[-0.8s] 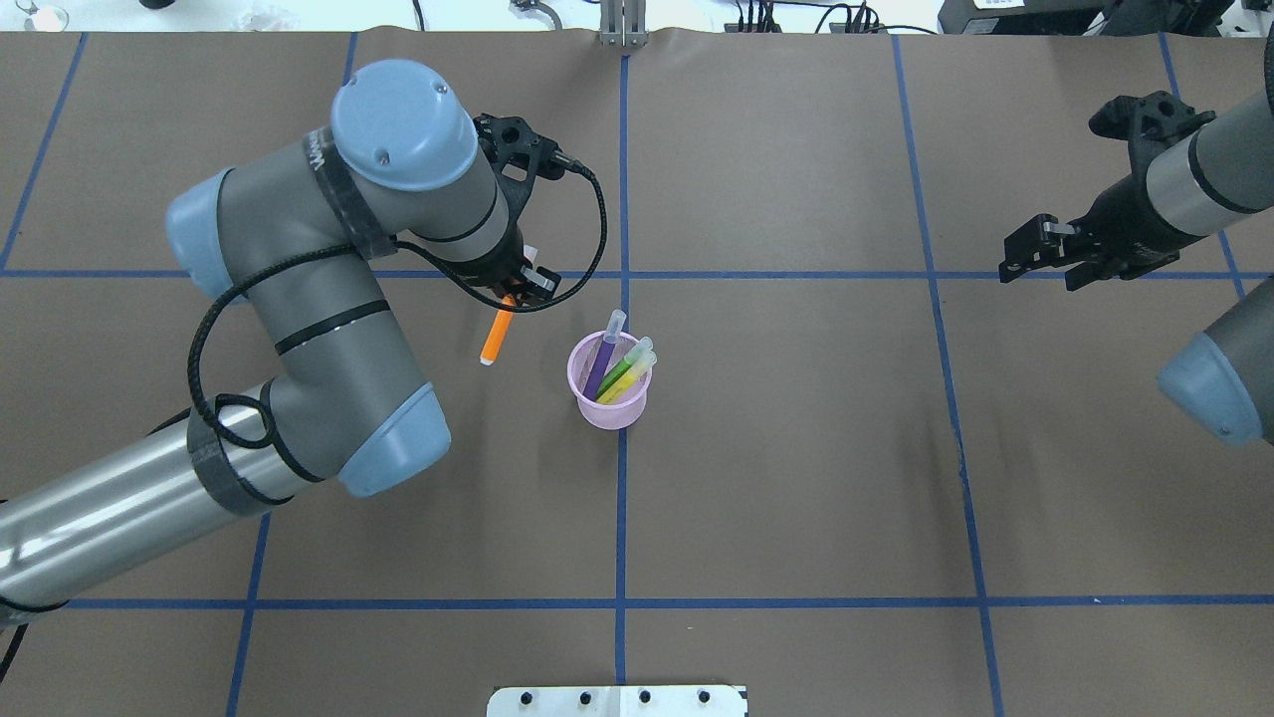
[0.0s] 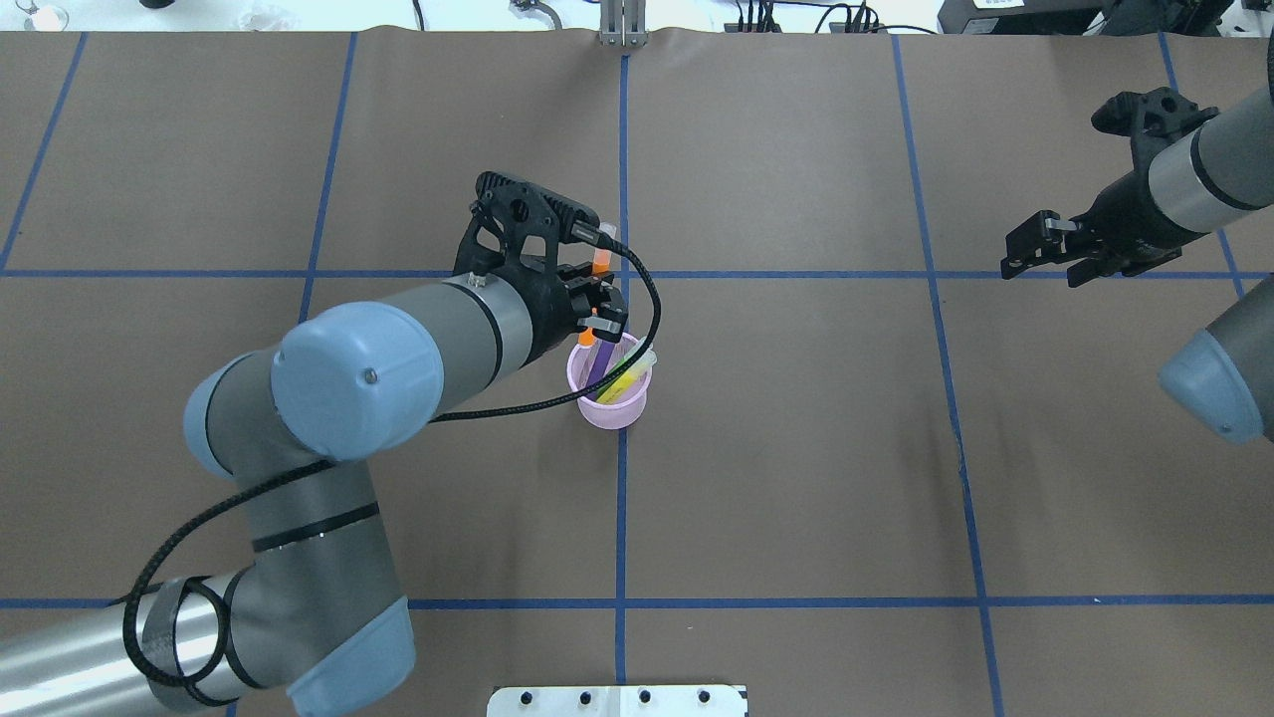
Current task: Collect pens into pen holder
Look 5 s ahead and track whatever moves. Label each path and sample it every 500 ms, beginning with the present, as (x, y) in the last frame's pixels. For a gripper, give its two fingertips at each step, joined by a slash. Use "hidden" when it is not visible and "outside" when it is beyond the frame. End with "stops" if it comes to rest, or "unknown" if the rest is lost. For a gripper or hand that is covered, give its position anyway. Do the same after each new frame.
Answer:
orange highlighter pen: (595, 287) (611, 345) (611, 349) (611, 351) hidden hidden (611, 366) stops
robot's left gripper: (593, 275)/(607, 281) (606, 335)/(620, 342) (607, 334)/(620, 341) (607, 335)/(620, 342) (595, 328)/(633, 349) (568, 290)/(632, 316) (460, 251)/(521, 269) (287, 195)/(346, 207) (85, 194)/(145, 206) outside/(31, 202) outside
robot's right gripper: (1006, 272)/(1068, 279) (1008, 272)/(1070, 279) (1009, 274)/(1071, 281) (1010, 275)/(1071, 282) (1010, 275)/(1072, 282) (1011, 274)/(1075, 281) (1041, 271)/(1118, 277) (1184, 260)/(1268, 257) outside outside outside

